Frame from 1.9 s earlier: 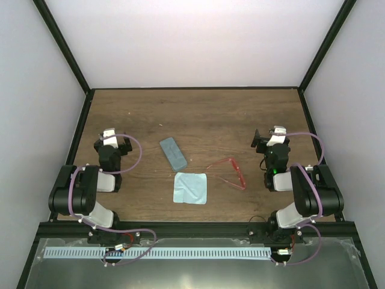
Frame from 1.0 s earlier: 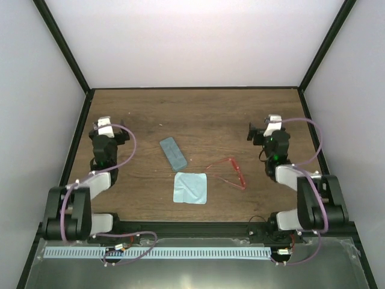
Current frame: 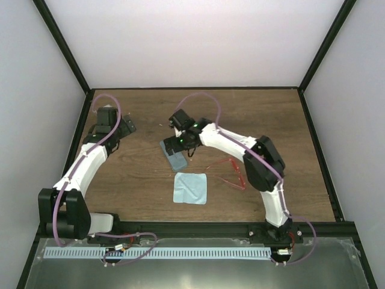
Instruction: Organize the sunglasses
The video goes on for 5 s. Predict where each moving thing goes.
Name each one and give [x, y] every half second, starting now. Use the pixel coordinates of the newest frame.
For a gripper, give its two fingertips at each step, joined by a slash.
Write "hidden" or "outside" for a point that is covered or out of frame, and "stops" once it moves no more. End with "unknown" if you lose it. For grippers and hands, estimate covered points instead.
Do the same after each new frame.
blue-grey glasses case with green lining: [173, 154] [173, 154] [182, 137] [192, 119] [191, 105] [188, 110] [189, 114] [190, 114] [194, 115] [193, 126] [189, 141]
robot's left gripper: [110, 131]/[131, 122] [111, 136]/[131, 127] [114, 139]/[134, 131] [124, 136]/[142, 129] [163, 125]/[173, 120] [173, 126]/[181, 120] [171, 125]/[181, 121] [178, 127]/[186, 123] [177, 129]/[187, 124] [173, 134]/[185, 127] [149, 133]/[164, 127]
robot's right gripper: [166, 150]/[186, 144] [167, 158]/[184, 150] [167, 158]/[183, 150] [168, 153]/[181, 148] [186, 103]/[197, 107] [184, 109]/[193, 114] [186, 113]/[195, 118] [186, 113]/[196, 118] [190, 114]/[199, 119] [186, 116]/[194, 121] [185, 133]/[193, 138]

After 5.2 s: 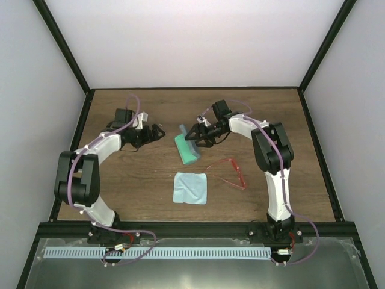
blue-grey glasses case with green lining: [188, 146] [188, 146] [188, 146] [188, 146] [189, 142] [187, 137] [182, 136] stops
robot's left gripper: [150, 139]/[165, 133] [168, 134]/[182, 134] [171, 130]/[180, 133] [175, 135]/[182, 137] [176, 138]/[177, 138] [168, 143]/[168, 142] [155, 144]/[171, 140] [161, 142]/[176, 140] [160, 163]/[179, 162] [163, 166]/[180, 166] [169, 169]/[180, 169]
robot's right gripper: [185, 139]/[194, 145] [186, 138]/[197, 145] [188, 135]/[200, 141] [191, 134]/[204, 140] [195, 125]/[208, 130] [199, 134]/[213, 140] [202, 138]/[217, 143] [202, 176]/[206, 176] [200, 176]/[208, 176] [201, 176]/[206, 175] [203, 175]/[203, 175]

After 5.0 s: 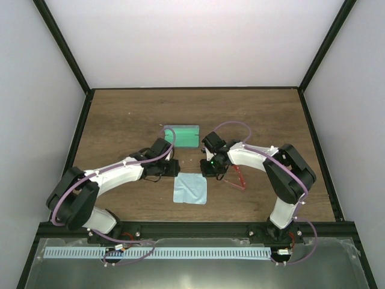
robot's left gripper: [170, 169]/[180, 170] [174, 176]/[181, 176] [178, 174]/[181, 174] [178, 175]/[179, 175] [181, 175]/[181, 175] [181, 175]/[182, 175] [180, 179]/[181, 179] [181, 183]/[181, 183] [178, 187]/[178, 187] [181, 192]/[181, 192] [180, 193]/[180, 193]
robot's right gripper: [203, 175]/[203, 175] [203, 175]/[203, 175] [203, 176]/[203, 176] [203, 176]/[203, 176] [201, 175]/[201, 175] [202, 179]/[202, 179] [201, 182]/[201, 182] [201, 187]/[201, 187] [200, 190]/[200, 190] [203, 193]/[203, 193] [203, 194]/[203, 194]

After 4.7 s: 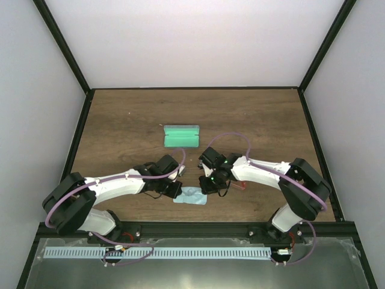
robot's left gripper: [181, 193]/[181, 193] [180, 193]/[180, 193] [176, 194]/[181, 196] [175, 191]/[183, 193] [186, 190]/[190, 192] [164, 189]/[179, 190] [160, 190]/[178, 192] [162, 193]/[180, 194] [167, 196]/[180, 197] [177, 195]/[181, 195] [180, 195]/[181, 195]

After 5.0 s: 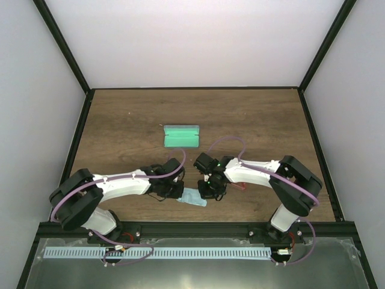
light blue cleaning cloth: [192, 197] [188, 188] [184, 172] [182, 153] [181, 141] stops
robot's left gripper: [180, 195]/[181, 195] [179, 184]/[180, 184] [175, 168]/[175, 168] [175, 152]/[175, 152] [171, 139]/[172, 139] [172, 140]/[173, 140] [170, 139]/[171, 139] [166, 141]/[175, 141] [169, 135]/[178, 134] [173, 135]/[182, 134] [172, 138]/[182, 137]
robot's right gripper: [204, 198]/[204, 198] [198, 190]/[199, 190] [193, 173]/[193, 173] [190, 147]/[190, 147] [188, 139]/[188, 139] [190, 137]/[190, 137] [190, 138]/[190, 138] [189, 139]/[190, 139] [189, 140]/[196, 140] [189, 137]/[191, 137] [191, 143]/[193, 143]

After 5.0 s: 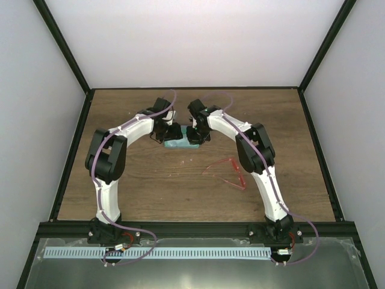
blue-grey glasses case with green lining: [182, 137] [187, 139] stops
light blue cleaning cloth: [181, 141] [187, 143] stops
red sunglasses: [230, 173] [230, 173] [230, 173] [228, 173] [223, 171] [223, 161] [223, 149] [225, 149] [227, 152] [228, 153] [226, 158]
robot's left gripper: [172, 138]/[182, 137] [174, 136]/[184, 135] [195, 137]/[206, 138] [199, 144]/[209, 145] [194, 146]/[204, 148] [200, 153]/[210, 156] [197, 159]/[208, 162] [213, 152]/[223, 154] [207, 140]/[217, 142] [208, 126]/[218, 129] [218, 153]/[228, 157]
robot's right gripper: [191, 143]/[193, 143] [197, 136]/[205, 136] [220, 162]/[238, 163] [229, 170]/[244, 170] [231, 170]/[233, 170] [229, 161]/[231, 161] [232, 148]/[234, 149] [232, 152]/[234, 152] [237, 151]/[239, 151] [235, 154]/[237, 154] [233, 147]/[235, 148]

